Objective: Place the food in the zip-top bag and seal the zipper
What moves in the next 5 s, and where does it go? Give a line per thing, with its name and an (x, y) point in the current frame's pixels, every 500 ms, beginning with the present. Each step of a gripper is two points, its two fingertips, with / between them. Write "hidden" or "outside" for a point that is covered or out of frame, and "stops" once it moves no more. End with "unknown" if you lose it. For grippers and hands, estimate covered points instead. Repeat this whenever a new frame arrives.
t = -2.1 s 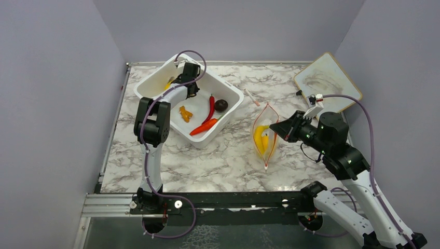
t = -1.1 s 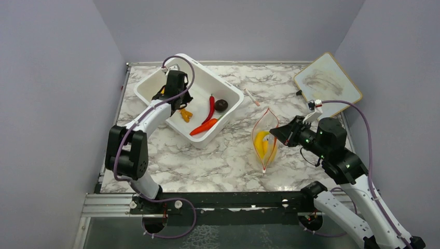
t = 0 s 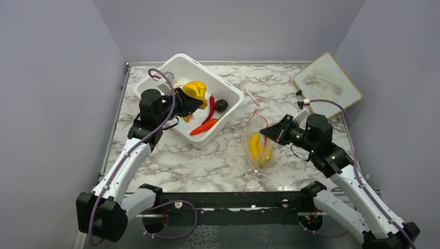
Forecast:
yellow banana bunch: (195, 94) (208, 96) (224, 102) (241, 112) (246, 124) (246, 131) (247, 135) (247, 138) (250, 140) (252, 138) (252, 137)
robot's left gripper: (201, 101)/(202, 101) (211, 103)/(212, 103) (220, 107)/(221, 107) (236, 116)/(235, 115) (241, 124)/(241, 123) (242, 129)/(242, 127) (245, 133)/(244, 132) (246, 137)/(246, 135) (248, 134)/(250, 129) (240, 120)/(246, 119) (233, 126)/(242, 127)

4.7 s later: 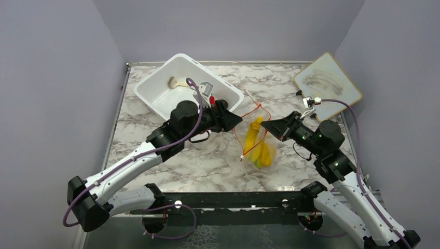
yellow bell pepper: (263, 155) (258, 155) (256, 149) (247, 157) (256, 159) stops
robot's left gripper: (233, 118)/(242, 119) (237, 126)/(237, 126) (243, 119)/(243, 119) (242, 122)/(244, 123) (227, 115)/(240, 118) (204, 98)/(223, 101) (176, 90)/(189, 91) (172, 83)/(182, 80) (178, 85)/(183, 82) stops
robot's right gripper: (262, 122)/(262, 122) (262, 125)/(262, 125) (279, 118)/(280, 118) (273, 124)/(274, 124) (272, 124)/(273, 124) (270, 127)/(270, 127) stops

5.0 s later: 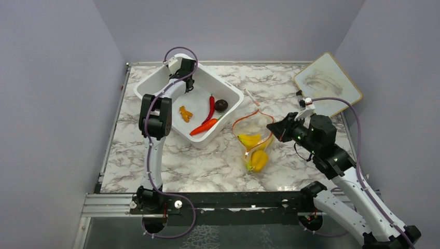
beige oyster mushroom: hidden hidden hidden hidden hidden hidden hidden (200, 89) (224, 99) (242, 112) (254, 125)
robot's left gripper: (181, 85)/(185, 82) (181, 87)/(184, 84) (182, 90)/(183, 89) (182, 97)/(182, 97) (184, 102)/(184, 102) (188, 97)/(188, 97) (193, 93)/(193, 93) (204, 100)/(204, 100) (225, 112)/(225, 112) (240, 125)/(240, 125) (249, 139)/(249, 139)

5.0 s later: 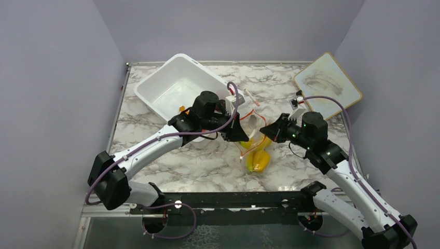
beige oyster mushroom: (254, 125) (254, 128) (252, 131) (250, 133) hidden hidden hidden hidden hidden hidden hidden
robot's left gripper: (249, 139)/(249, 139) (250, 143)/(250, 143) (248, 140)/(252, 144) (245, 130)/(254, 138) (224, 107)/(243, 116) (190, 93)/(210, 94) (177, 102)/(194, 97) (176, 99)/(191, 92) (184, 99)/(198, 95) (201, 100)/(210, 98) (208, 98)/(215, 98)
robot's right gripper: (261, 129)/(261, 129) (261, 129)/(262, 129) (261, 129)/(262, 129) (262, 129)/(262, 129) (264, 130)/(265, 130) (264, 131)/(264, 131) (263, 134)/(263, 134) (263, 131)/(263, 130) (265, 130)/(266, 130) (266, 123)/(267, 123) (265, 116)/(266, 116)

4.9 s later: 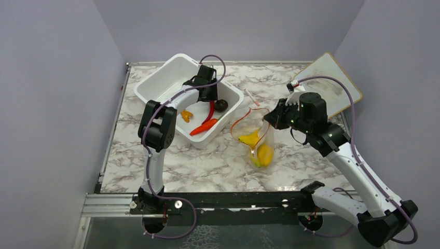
clear zip-top bag with red zipper: (254, 138) (254, 136) (254, 136) (255, 137) (254, 139) (252, 141) (251, 141) (249, 141) (247, 141) stops
yellow banana bunch: (252, 137) (252, 136) (252, 136) (252, 136) (252, 137) (250, 139) (248, 141) (246, 143) (243, 144) (240, 142) (240, 141)
yellow bell pepper: (264, 155) (265, 153) (265, 153) (266, 154) (266, 155) (264, 155) (263, 157) (261, 158) (259, 159) (254, 159) (254, 159)
red chili pepper: (210, 109) (210, 109) (209, 110) (207, 107) (204, 101) (206, 96) (222, 104) (238, 112) (250, 122) (249, 132) (247, 136)
robot's left gripper: (207, 98)/(215, 98) (208, 99)/(213, 98) (208, 99)/(211, 99) (206, 95)/(210, 94) (200, 82)/(204, 82) (204, 80)/(208, 79) (221, 81)/(223, 80) (242, 94)/(244, 94) (249, 107)/(251, 107) (249, 119)/(251, 120) (248, 122)/(250, 123)
robot's right gripper: (265, 116)/(266, 116) (266, 117)/(267, 116) (267, 117)/(268, 117) (268, 120)/(269, 120) (266, 123)/(266, 123) (260, 128)/(261, 129) (257, 127)/(258, 127) (256, 124)/(257, 125) stops

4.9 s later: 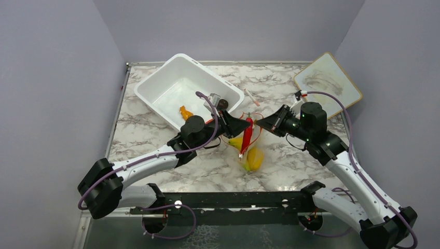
clear zip-top bag with red zipper: (245, 142) (245, 140) (246, 140) (248, 140) (251, 141) (252, 140) stops
yellow banana bunch: (240, 141) (241, 139) (241, 139) (244, 141) (248, 141) (250, 140) (251, 140) stops
red chili pepper: (247, 135) (246, 138) (246, 140) (250, 143) (254, 146) (257, 145) stops
robot's left gripper: (248, 121)/(250, 122) (247, 124)/(252, 125) (245, 124)/(253, 126) (220, 105)/(236, 107) (189, 98)/(210, 98) (198, 102)/(216, 103) (212, 97)/(227, 99) (215, 103)/(228, 105) (218, 103)/(227, 104) (215, 101)/(224, 103) (211, 96)/(220, 97)
robot's right gripper: (257, 122)/(257, 122) (257, 121)/(257, 121) (258, 122)/(258, 122) (262, 125)/(262, 125) (264, 126)/(265, 126) (265, 126)/(265, 126) (267, 122)/(268, 123) stops

